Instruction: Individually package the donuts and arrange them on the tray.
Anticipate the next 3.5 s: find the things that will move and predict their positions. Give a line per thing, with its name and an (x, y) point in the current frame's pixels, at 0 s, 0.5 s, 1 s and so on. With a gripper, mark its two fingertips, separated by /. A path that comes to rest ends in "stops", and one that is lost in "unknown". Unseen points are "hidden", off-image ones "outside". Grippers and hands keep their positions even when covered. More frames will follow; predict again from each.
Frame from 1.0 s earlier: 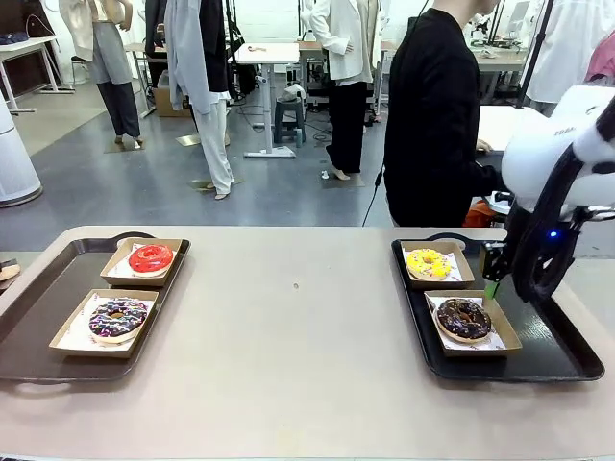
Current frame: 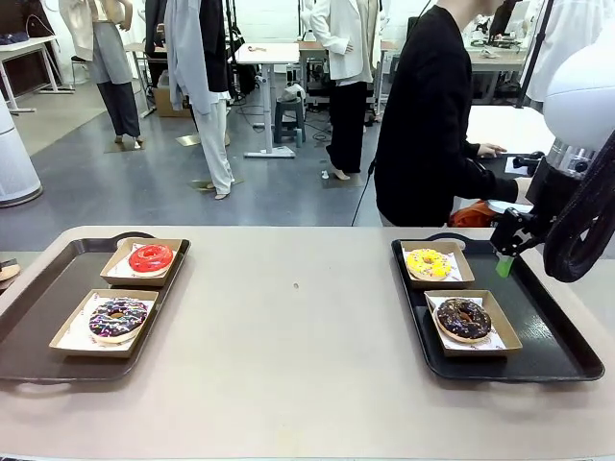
robot's right gripper: (557, 278)/(502, 274) (552, 264)/(507, 251) (578, 212)/(577, 173) outside outside stops

